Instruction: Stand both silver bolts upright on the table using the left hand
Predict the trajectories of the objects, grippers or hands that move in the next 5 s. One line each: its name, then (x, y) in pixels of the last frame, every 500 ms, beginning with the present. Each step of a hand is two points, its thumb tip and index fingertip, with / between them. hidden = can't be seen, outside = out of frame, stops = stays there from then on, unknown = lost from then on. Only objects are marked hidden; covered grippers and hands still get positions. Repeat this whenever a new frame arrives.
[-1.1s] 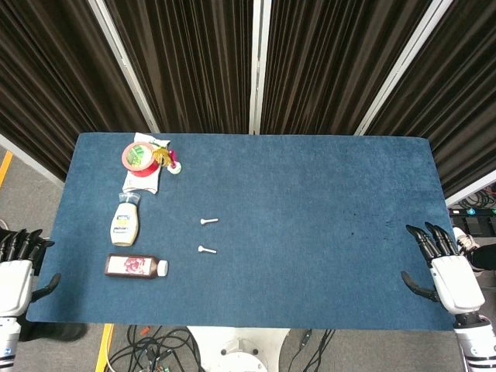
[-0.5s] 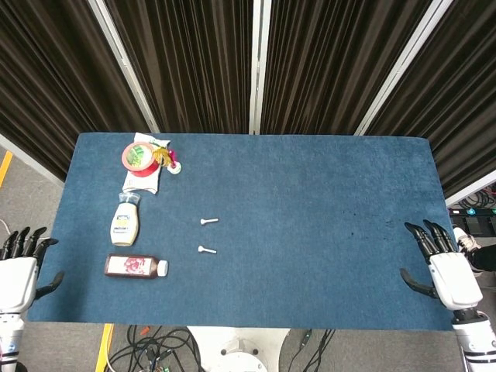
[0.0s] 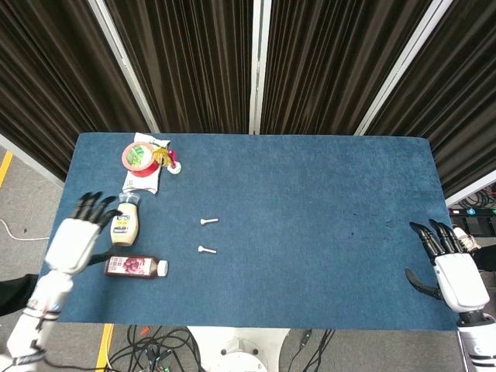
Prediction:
left robot hand: (118, 248)/(122, 213) (200, 225)/(207, 205) (209, 225)/(214, 211) (213, 226)/(217, 216) (214, 227)/(219, 218) (215, 226)/(219, 217) (221, 220)/(223, 212) (217, 216)/(217, 209) (210, 215)/(212, 205) (201, 220)/(207, 201) (192, 245)/(197, 231)
right robot hand: (406, 269)/(410, 222) (412, 270)/(418, 224) (414, 270)/(420, 224) (416, 271)/(422, 224) (417, 271)/(423, 225) (418, 272)/(424, 226) (419, 272)/(425, 226) (418, 272)/(425, 225) (417, 272)/(424, 225) (414, 271)/(420, 224) (410, 271)/(415, 224)

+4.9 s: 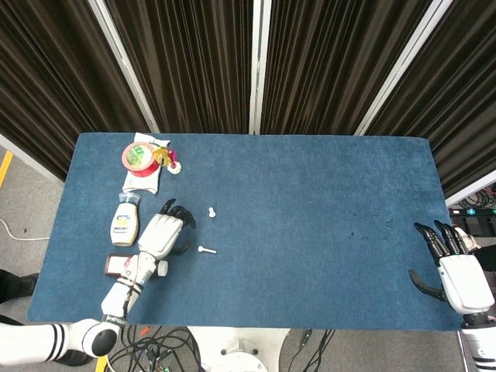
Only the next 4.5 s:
left robot hand: (189, 243)/(194, 228) (202, 253)/(208, 243) (208, 255)/(215, 246) (209, 255)/(215, 247) (209, 258)/(215, 250) (211, 257)/(215, 250) (209, 255)/(212, 247) (203, 249)/(205, 241) (200, 248)/(202, 240) (184, 242)/(189, 225)

